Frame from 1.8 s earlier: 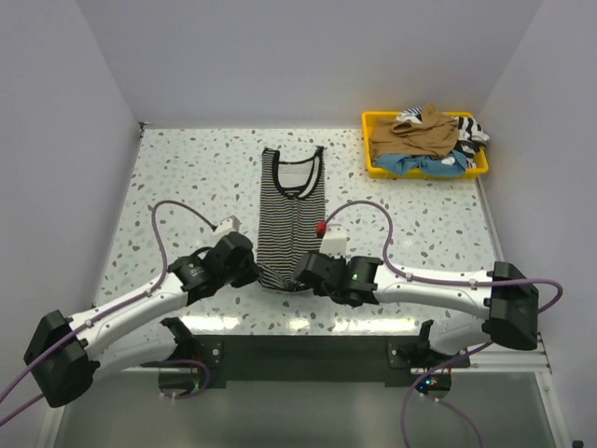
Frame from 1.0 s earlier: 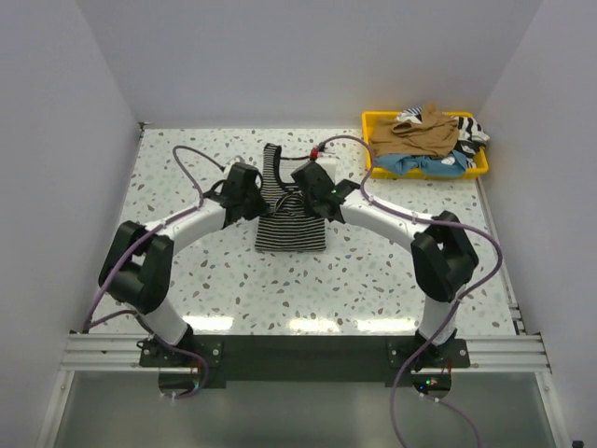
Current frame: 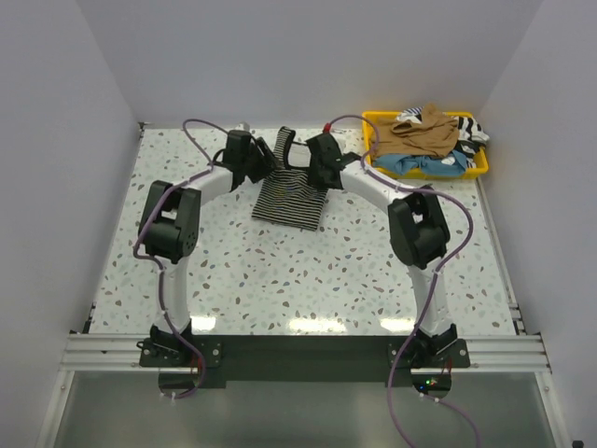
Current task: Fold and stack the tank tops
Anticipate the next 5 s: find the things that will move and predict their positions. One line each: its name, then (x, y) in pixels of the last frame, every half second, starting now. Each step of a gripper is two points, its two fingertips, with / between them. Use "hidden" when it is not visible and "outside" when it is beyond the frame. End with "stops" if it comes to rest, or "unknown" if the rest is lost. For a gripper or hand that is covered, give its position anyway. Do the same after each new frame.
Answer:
black-and-white striped tank top: (293, 185) (293, 185) (295, 183) (295, 226) (292, 245) (290, 258) (290, 258) (290, 258) (287, 255) (283, 250) (282, 249)
robot's left gripper: (269, 172)/(282, 164) (264, 167)/(272, 161) (275, 214)/(277, 213) (260, 248)/(261, 246) (256, 256)/(261, 253) (258, 248)/(269, 245) (263, 246)/(272, 245) (264, 247)/(265, 247) (260, 242)/(260, 242) (251, 237)/(252, 237) (242, 241)/(251, 239)
robot's right gripper: (315, 180)/(329, 182) (298, 188)/(311, 189) (291, 194)/(304, 193) (286, 245)/(300, 241) (287, 268)/(306, 262) (296, 251)/(315, 246) (314, 256)/(335, 252) (322, 258)/(330, 257) (319, 252)/(320, 251) (312, 240)/(312, 240) (309, 237)/(329, 234)

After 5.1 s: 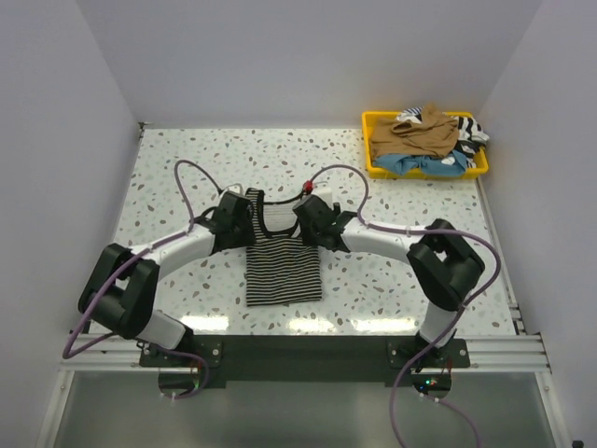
black-and-white striped tank top: (282, 249) (282, 249) (283, 249) (288, 255) (288, 255) (287, 256) (288, 256) (292, 258) (294, 259) stops
robot's left gripper: (240, 241)/(253, 238) (263, 236)/(269, 235) (261, 253)/(265, 252) (259, 260)/(271, 257) (236, 291)/(252, 284) (237, 304)/(251, 297) (243, 304)/(252, 299) (244, 304)/(261, 297) (254, 323)/(264, 318) (257, 321)/(268, 315) (261, 314)/(262, 313)
robot's right gripper: (310, 235)/(329, 232) (302, 237)/(309, 236) (303, 246)/(311, 245) (319, 259)/(339, 256) (314, 304)/(331, 303) (311, 310)/(325, 312) (315, 309)/(318, 310) (326, 311)/(326, 311) stops

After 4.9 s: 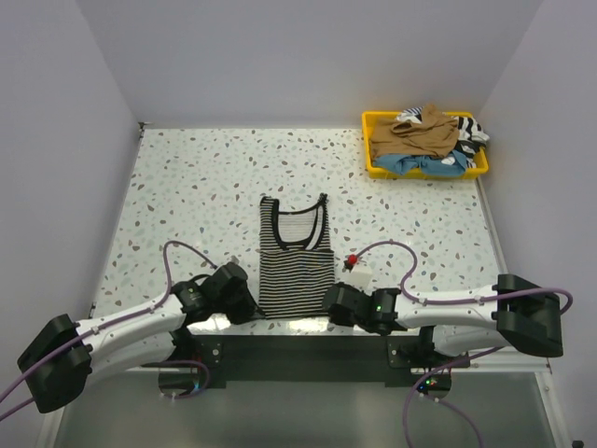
black-and-white striped tank top: (297, 260) (298, 272) (298, 260) (301, 251) (307, 241) (311, 235) (311, 235) (312, 243) (313, 244) (315, 244) (307, 250)
robot's left gripper: (261, 315)/(263, 314) (259, 316)/(259, 316) (266, 273)/(266, 273) (274, 227)/(274, 227) (283, 187)/(297, 177) (264, 190)/(270, 186) (264, 235)/(268, 233) (268, 237)/(273, 234) (255, 221)/(262, 218) (278, 244)/(283, 243) (286, 206)/(295, 202)
robot's right gripper: (330, 313)/(330, 313) (317, 322)/(317, 322) (316, 290)/(316, 290) (332, 254)/(332, 254) (337, 209)/(351, 215) (336, 246)/(353, 250) (324, 254)/(343, 257) (304, 261)/(320, 263) (328, 253)/(336, 254) (329, 265)/(329, 265) (292, 271)/(293, 271)

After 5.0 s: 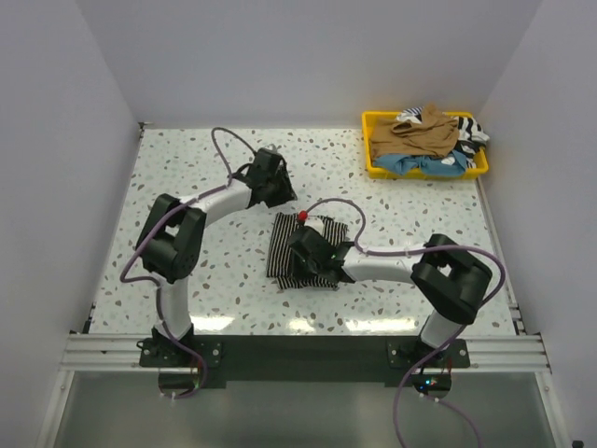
black-and-white striped tank top: (306, 251) (306, 251) (306, 251) (306, 251) (303, 251) (278, 251) (224, 247) (185, 239) (157, 257) (146, 267) (144, 267)
robot's left gripper: (285, 201)/(296, 198) (272, 220)/(284, 216) (266, 215)/(280, 211) (255, 245)/(273, 242) (274, 245)/(281, 245) (246, 253)/(246, 253) (197, 270)/(197, 270) (165, 269)/(165, 268) (133, 291)/(133, 290) (132, 312)/(132, 284) (128, 243)/(142, 213)
robot's right gripper: (289, 271)/(292, 271) (302, 246)/(318, 247) (322, 252)/(345, 252) (318, 250)/(340, 250) (319, 235)/(345, 236) (314, 237)/(339, 236) (304, 243)/(328, 241) stops

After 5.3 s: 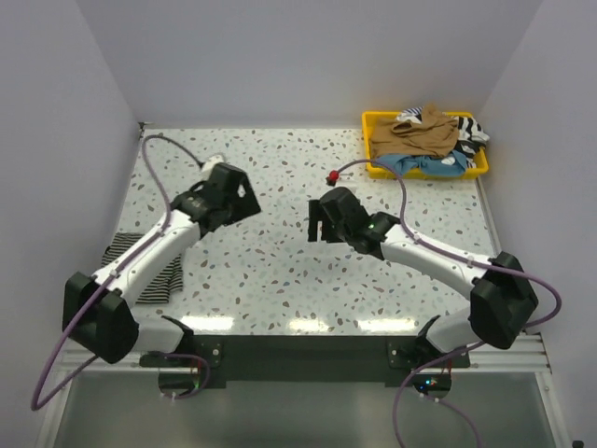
brown tank top: (415, 135) (415, 135) (415, 135) (415, 135) (415, 135) (408, 135) (363, 177) (336, 246) (331, 263) (319, 243) (313, 215)
robot's left gripper: (224, 218)/(253, 207) (267, 214)/(298, 218) (274, 213)/(303, 220) (274, 214)/(303, 223) (272, 213)/(300, 220) (274, 211)/(302, 219) (235, 196)/(265, 192) (261, 244)/(283, 242) (277, 261)/(303, 259) (268, 200)/(268, 200) (254, 137)/(270, 131)
robot's right gripper: (310, 230)/(336, 229) (382, 143)/(408, 154) (424, 125)/(444, 136) (418, 132)/(436, 142) (428, 141)/(429, 141) (431, 130)/(431, 130) (378, 116)/(378, 116) (356, 195)/(379, 200) (361, 265)/(380, 269) (354, 267)/(354, 267) (351, 219)/(361, 221)

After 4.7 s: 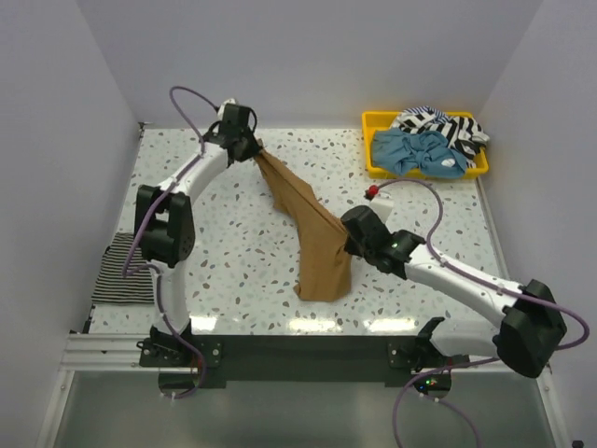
brown tank top: (311, 231) (315, 202) (315, 202) (315, 202) (309, 206) (293, 211) (296, 203) (312, 180) (300, 200) (292, 212) (292, 203)
robot's left gripper: (256, 152)/(256, 152) (245, 175)/(264, 168) (284, 246)/(297, 244) (300, 249)/(305, 249) (259, 229)/(259, 229) (247, 242)/(247, 242) (252, 201)/(252, 201) (256, 137)/(256, 137) (230, 236)/(230, 236) (225, 228)/(225, 228) (229, 184)/(229, 184)
robot's right gripper: (350, 240)/(350, 240) (365, 225)/(378, 228) (357, 236)/(368, 239) (366, 229)/(378, 233) (358, 232)/(373, 237) (327, 249)/(345, 251) (336, 244)/(336, 244) (369, 166)/(372, 166) (368, 257)/(384, 261) (352, 240)/(366, 243) (361, 206)/(361, 206)

